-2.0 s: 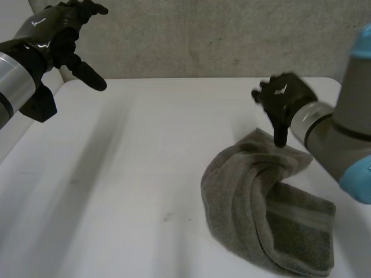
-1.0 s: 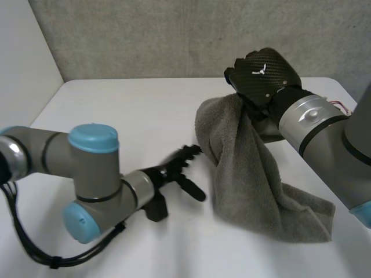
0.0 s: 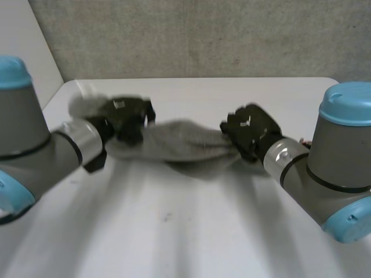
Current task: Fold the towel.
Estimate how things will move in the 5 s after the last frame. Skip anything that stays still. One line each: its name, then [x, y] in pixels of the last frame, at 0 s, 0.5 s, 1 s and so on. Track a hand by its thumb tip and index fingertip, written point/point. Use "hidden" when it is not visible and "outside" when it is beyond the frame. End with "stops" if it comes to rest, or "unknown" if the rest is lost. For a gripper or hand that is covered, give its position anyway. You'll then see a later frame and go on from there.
gray towel: [173, 143] [178, 79] [188, 146] [195, 168] [193, 168] [192, 168] [191, 168] [176, 175] [186, 170] [200, 173] [201, 77]
left robot hand: [137, 141]/[152, 120] [123, 45]/[137, 20] [138, 162]/[154, 139] [132, 192]/[163, 149] [132, 174]/[158, 141] [132, 156]/[154, 132] [132, 138]/[149, 124] [122, 145]/[142, 128] [127, 165]/[144, 149] [135, 185]/[150, 172] [112, 40]/[123, 35]
right robot hand: [243, 155]/[225, 132] [241, 55]/[224, 26] [235, 166]/[220, 149] [254, 164]/[230, 121] [248, 160]/[224, 119] [241, 155]/[218, 116] [235, 151]/[212, 114] [207, 161]/[194, 146] [252, 127]/[243, 114] [261, 161]/[246, 146] [289, 34]/[276, 31]

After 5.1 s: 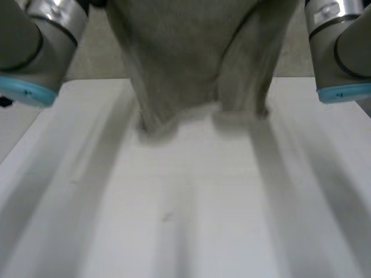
gray towel: [200, 52] [193, 112] [188, 155] [186, 161] [187, 160] [187, 159] [192, 156] [193, 160] [193, 162] [193, 161] [193, 148]
left robot hand: [106, 3]/[116, 0] [124, 141]/[137, 125] [118, 197]/[137, 176] [117, 209]/[136, 189] [115, 209]/[136, 187] [113, 209]/[135, 185] [122, 214]/[150, 180] [139, 194]/[170, 171] [149, 190]/[171, 179] [137, 185]/[158, 173] [95, 169]/[115, 152]
right robot hand: [296, 0]/[284, 0] [265, 129]/[248, 105] [270, 197]/[240, 167] [240, 172]/[213, 153] [242, 171]/[222, 157] [249, 169]/[233, 156] [292, 166]/[277, 149] [306, 173]/[289, 155] [307, 175]/[289, 156] [308, 174]/[290, 155] [322, 155]/[306, 137]

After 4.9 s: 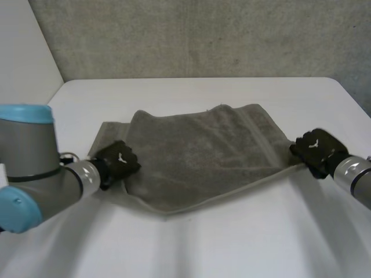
gray towel: [191, 156] [197, 131] [196, 157] [194, 160] [193, 162] [193, 166] [191, 159] [190, 156] stops
left robot hand: [118, 182]/[137, 168] [37, 129]/[56, 109] [72, 138]/[85, 125] [63, 162]/[76, 148] [55, 185]/[68, 171] [60, 177]/[73, 159] [84, 154]/[102, 122] [94, 146]/[114, 106] [95, 148]/[113, 102] [95, 150]/[112, 99] [95, 151]/[112, 100]
right robot hand: [310, 170]/[293, 151] [351, 112]/[337, 98] [325, 131]/[312, 117] [331, 151]/[316, 136] [337, 170]/[320, 156] [336, 163]/[321, 146] [305, 136]/[292, 111] [298, 136]/[287, 109] [308, 154]/[297, 129] [317, 172]/[307, 149] [312, 167]/[304, 151]

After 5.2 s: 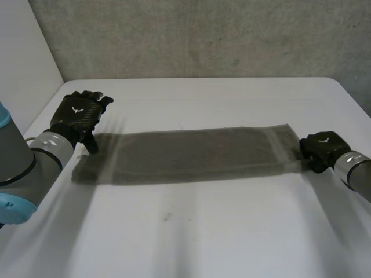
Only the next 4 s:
gray towel: [194, 156] [226, 160] [195, 162] [191, 163] [187, 162] [179, 166] [174, 169] stops
left robot hand: [94, 152]/[112, 101] [92, 145]/[108, 92] [99, 142]/[115, 87] [132, 159]/[152, 106] [131, 165]/[151, 113] [134, 152]/[147, 97] [143, 162]/[151, 108] [123, 148]/[129, 89] [88, 86]/[94, 14]
right robot hand: [310, 166]/[303, 152] [312, 112]/[305, 92] [188, 156]/[162, 122] [217, 178]/[200, 150] [213, 158]/[198, 135] [201, 157]/[183, 117] [204, 168]/[186, 121] [244, 136]/[233, 86] [297, 75]/[296, 11]

